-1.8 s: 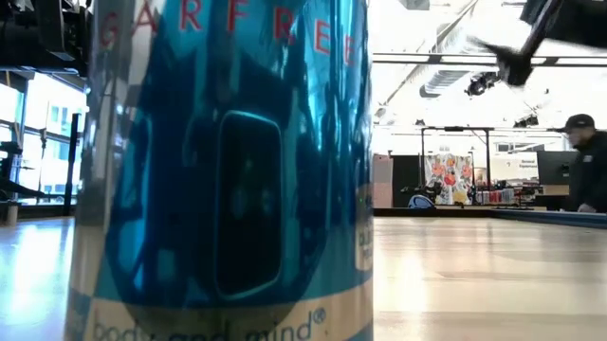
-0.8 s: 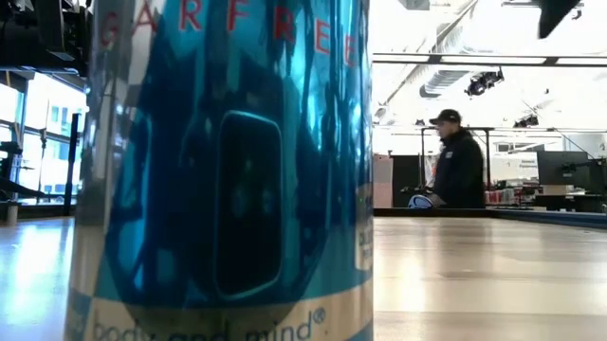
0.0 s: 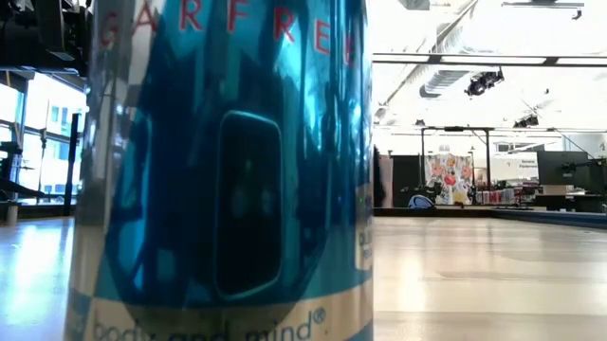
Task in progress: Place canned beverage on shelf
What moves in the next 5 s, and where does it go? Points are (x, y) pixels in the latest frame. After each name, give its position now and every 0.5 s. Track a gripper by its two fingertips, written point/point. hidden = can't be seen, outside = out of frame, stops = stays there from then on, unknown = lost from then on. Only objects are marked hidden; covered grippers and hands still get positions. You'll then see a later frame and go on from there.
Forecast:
white Celsius Arctic Vibe can: hidden hidden hidden hidden hidden hidden hidden hidden (452, 144) (395, 152) hidden
robot's right gripper: outside outside outside outside outside outside outside outside (474, 83)/(514, 97) (375, 94)/(411, 104) (304, 105)/(341, 115)

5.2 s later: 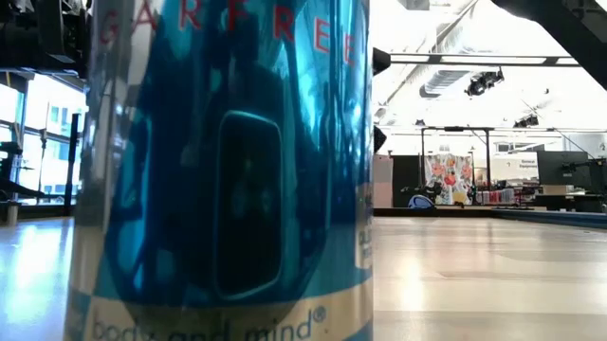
blue Red Bull Sugarfree can: (224, 169) (224, 169) (224, 169) (224, 169) (224, 169) (224, 169) (224, 169) (224, 169) (224, 169) (223, 169) (201, 167)
robot's right gripper: (303, 117)/(339, 125) (310, 115)/(344, 120) (311, 111)/(348, 119) (308, 107)/(347, 117) (301, 97)/(356, 115) (316, 10)/(377, 64) outside outside/(313, 8) outside/(305, 13) outside/(274, 34) outside/(268, 56)

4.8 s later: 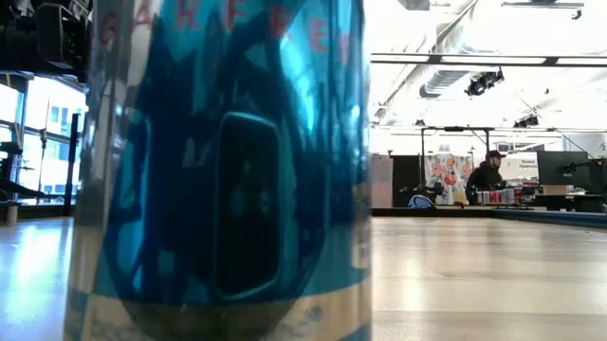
blue Red Bull Sugarfree can: (222, 169) (187, 163) (217, 147) (229, 133) (240, 147) (247, 154) (252, 161) (243, 169) (234, 168) (235, 172) (233, 174)
robot's right gripper: outside/(283, 70) outside/(253, 32) (253, 39)/(247, 93) (231, 96)/(234, 113) (245, 119)/(246, 128) (249, 129)/(250, 136) (251, 133)/(257, 142) (242, 142)/(250, 151) (230, 141)/(241, 150) (231, 148)/(243, 157) (225, 145)/(242, 157)

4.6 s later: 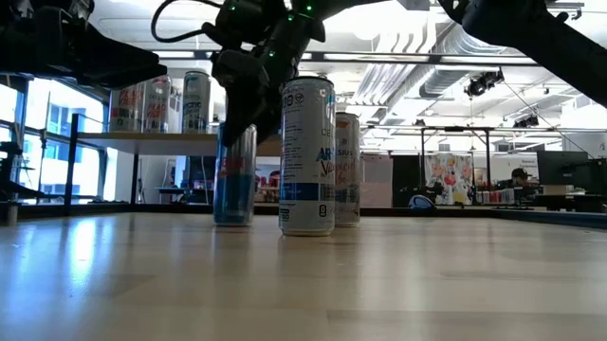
robot's left gripper: (161, 46)/(154, 34) (161, 47)/(154, 35) (161, 47)/(154, 35) (161, 48)/(154, 36) (161, 48)/(154, 36) (161, 48)/(154, 36) (161, 48)/(154, 36) (161, 48)/(154, 36) (161, 47)/(154, 35) (168, 42)/(161, 22) (237, 15)/outside
robot's right gripper: (231, 148)/(243, 157) (227, 144)/(246, 159) (252, 62)/(267, 100) (294, 12)/(300, 57) (418, 45)/(410, 86) (454, 86)/(441, 117) (457, 98)/(447, 133) stops

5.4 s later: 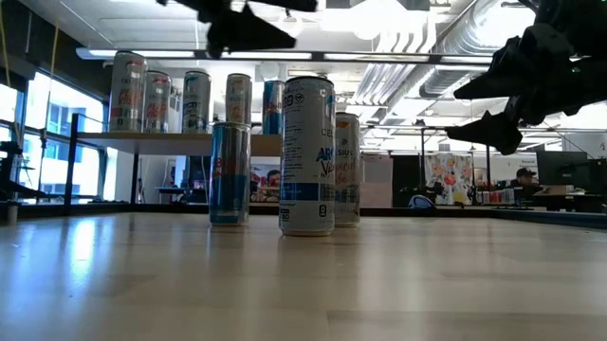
robot's left gripper: (298, 15)/outside (310, 8)/outside (308, 24)/outside (315, 10)/outside (307, 48)/(310, 19) (313, 58)/(314, 25) (325, 67)/(325, 34) (331, 62)/(330, 32) (333, 68)/(330, 42) (334, 73)/(331, 49) (336, 73)/(335, 49)
robot's right gripper: (457, 98)/(447, 133) (458, 100)/(447, 135) (459, 105)/(449, 139) (459, 106)/(449, 140) (459, 106)/(449, 140) (460, 109)/(450, 142) (460, 110)/(450, 143) (460, 111)/(451, 144) stops

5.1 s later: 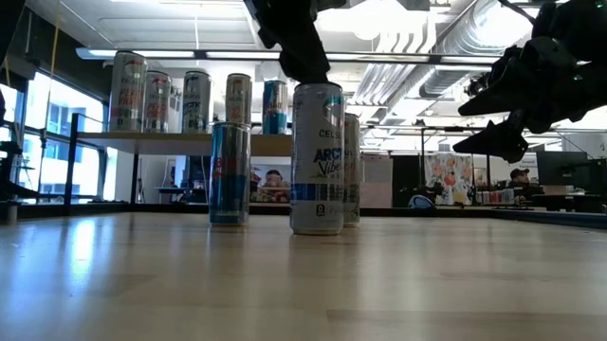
white Celsius Arctic Vibe can: (318, 159) (326, 159) (327, 159) (327, 159) (327, 159) (325, 159) (299, 152) (266, 131) (234, 90) (230, 100) (239, 127)
robot's left gripper: (336, 73)/(335, 50) (334, 76)/(335, 51) (339, 51)/(337, 24) (340, 69)/(337, 49) (344, 85)/(343, 68) (336, 101)/(335, 89) (323, 89)/(309, 76) (307, 61)/(271, 53) outside (277, 11)/outside (284, 44)/(231, 37)
robot's right gripper: (462, 115)/(453, 147) (462, 115)/(453, 147) (462, 117)/(453, 148) (463, 120)/(454, 151) (464, 121)/(455, 152) (464, 121)/(455, 152) (464, 123)/(455, 153) (465, 124)/(456, 155) (467, 129)/(458, 159) stops

